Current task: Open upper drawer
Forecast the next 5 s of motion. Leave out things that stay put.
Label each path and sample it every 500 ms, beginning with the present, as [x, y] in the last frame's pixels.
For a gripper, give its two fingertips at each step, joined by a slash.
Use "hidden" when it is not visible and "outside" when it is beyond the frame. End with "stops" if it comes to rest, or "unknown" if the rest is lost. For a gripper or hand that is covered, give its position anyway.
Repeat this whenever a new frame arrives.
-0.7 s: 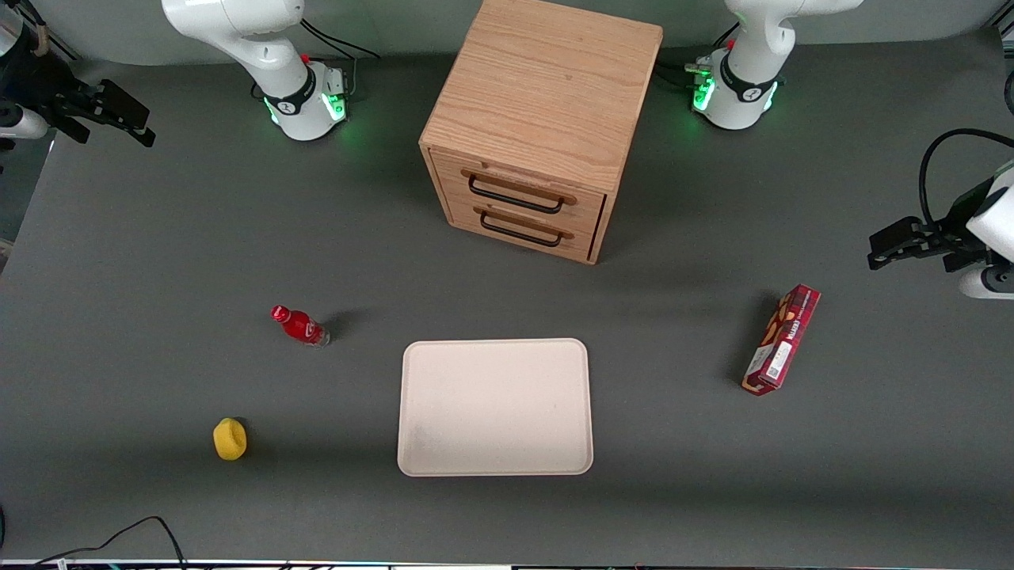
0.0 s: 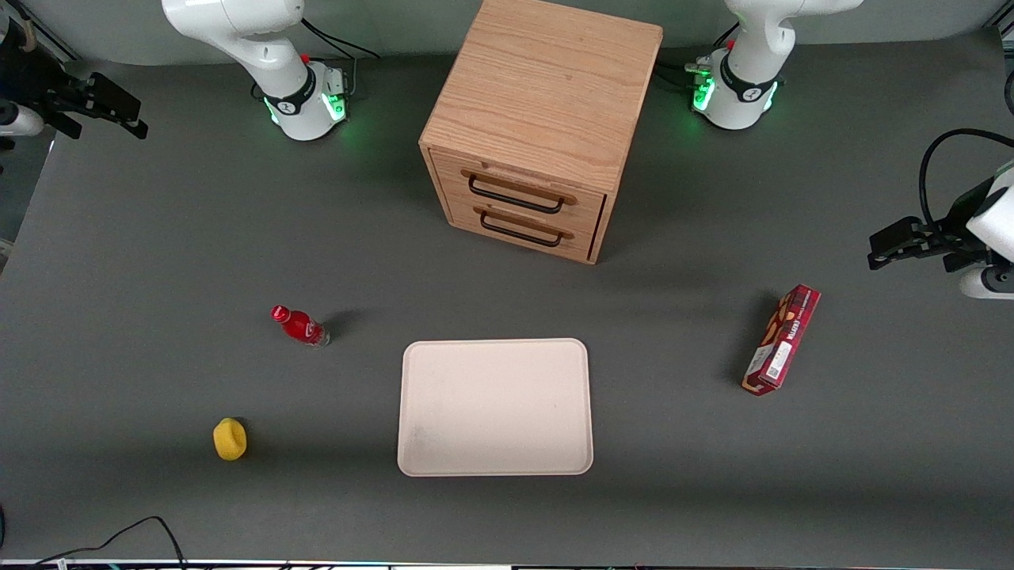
wooden upper drawer with black handle: [534, 131] [534, 131] [534, 131] [534, 131] [534, 131] [534, 131] [530, 143] [520, 170] [513, 191] [507, 210] [500, 231]
gripper: [83, 135]/[144, 134] [155, 154]/[209, 121] [333, 181]/[361, 128] [445, 212]/[466, 162] [486, 234]/[507, 189] [500, 236]/[520, 193] [499, 250]/[520, 207] [485, 285]/[509, 244] [478, 306]/[503, 265] [465, 331]/[492, 290] [447, 352]/[476, 314]

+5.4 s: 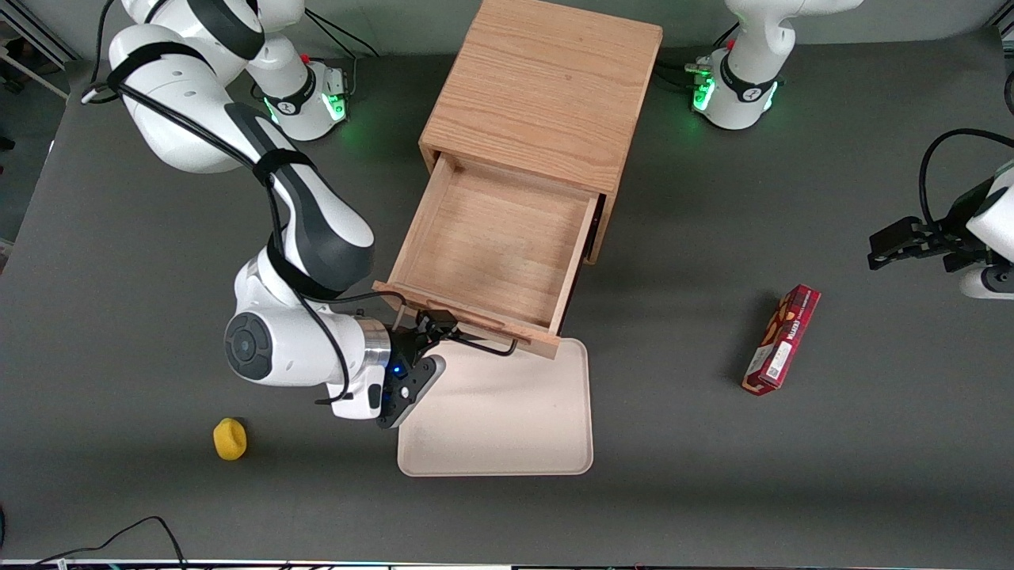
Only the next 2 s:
gripper: [428, 372]/[458, 334] [407, 379]/[440, 335] [321, 284]/[374, 242] [148, 166]/[215, 153] [111, 140]/[168, 145]

